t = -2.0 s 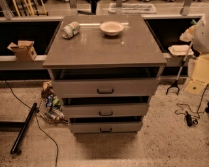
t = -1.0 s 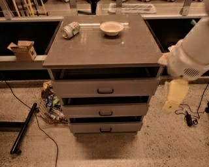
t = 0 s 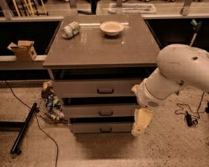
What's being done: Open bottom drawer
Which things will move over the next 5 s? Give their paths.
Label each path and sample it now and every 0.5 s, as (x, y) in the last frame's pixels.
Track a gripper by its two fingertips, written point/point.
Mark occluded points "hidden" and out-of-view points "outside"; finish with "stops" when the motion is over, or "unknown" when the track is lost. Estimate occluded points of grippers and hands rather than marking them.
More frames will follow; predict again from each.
robot gripper with yellow fingers: (132, 89)/(134, 134) (126, 95)/(130, 138) (117, 106)/(121, 146) (111, 114)/(116, 151) (110, 116)/(116, 152) (109, 121)/(116, 152) (108, 123)/(115, 153) (113, 125)/(118, 152) (119, 125)/(123, 150) (121, 123)/(124, 148) (123, 121)/(125, 145)

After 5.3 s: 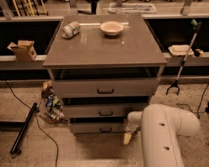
gray drawer with black handle: (105, 126) (105, 126) (105, 126) (105, 127) (105, 129) stops
robot gripper with yellow fingers: (124, 120)/(125, 144) (124, 120)/(125, 143) (123, 120)/(123, 142) (124, 122)/(124, 138) (124, 123)/(125, 134) (125, 127)/(125, 138) (125, 128)/(125, 138) (125, 127)/(125, 137) (124, 124)/(125, 141) (124, 124)/(126, 147) (125, 128)/(127, 151)

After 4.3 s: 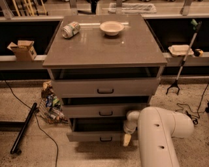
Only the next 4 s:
gray drawer with black handle: (105, 130) (105, 130) (105, 132) (106, 136) (106, 138) stops
robot gripper with yellow fingers: (124, 123)/(125, 145) (125, 127)/(126, 150) (125, 133)/(127, 151) (126, 141)/(127, 151) (126, 144)/(127, 152) (126, 144)/(127, 153) (126, 144)/(127, 153) (129, 142)/(130, 155) (133, 134)/(136, 160)

